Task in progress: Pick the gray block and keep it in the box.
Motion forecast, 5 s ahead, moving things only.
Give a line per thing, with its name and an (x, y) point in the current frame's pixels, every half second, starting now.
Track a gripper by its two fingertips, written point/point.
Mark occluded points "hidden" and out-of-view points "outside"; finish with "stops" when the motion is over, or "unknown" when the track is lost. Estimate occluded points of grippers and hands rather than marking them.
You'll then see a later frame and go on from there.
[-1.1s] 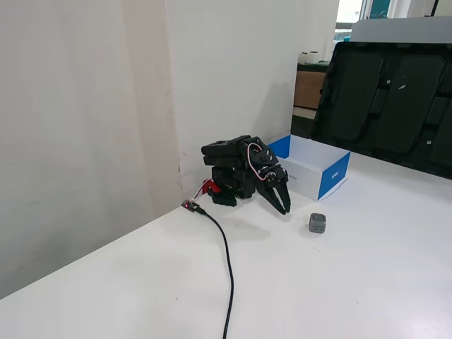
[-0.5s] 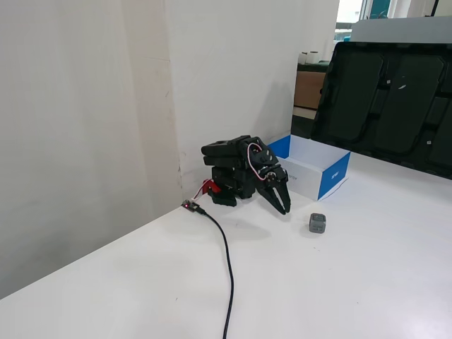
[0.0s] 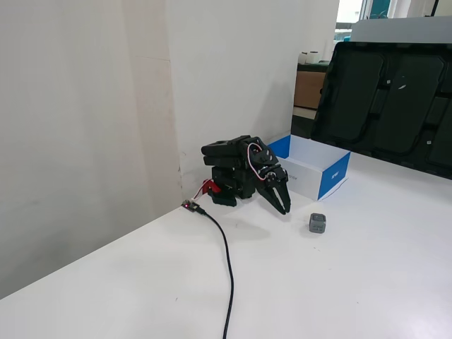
gripper: (287, 215)/(287, 215) (287, 215)/(287, 215) (287, 215)/(287, 215) (287, 215)/(287, 215) (291, 204)/(291, 204) (297, 195)/(297, 195) (304, 198)/(304, 198) (308, 207)/(321, 207) (309, 218)/(323, 219) (309, 223)/(324, 225) (312, 225)/(322, 226)

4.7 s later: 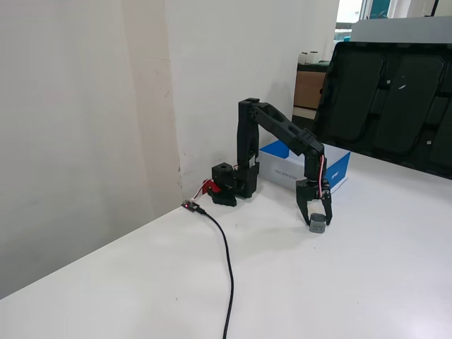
gray block: (317, 223) (321, 219) (333, 190) (330, 155) hidden hidden hidden hidden hidden hidden hidden
gripper: (309, 225)/(324, 226) (314, 225)/(324, 226) (330, 192)/(341, 191) (324, 158)/(332, 156) (307, 144)/(314, 140) (311, 148)/(312, 147) (320, 168)/(320, 168) (303, 201)/(303, 201) (290, 212)/(291, 212) (290, 214)/(290, 214) (285, 215)/(285, 215)

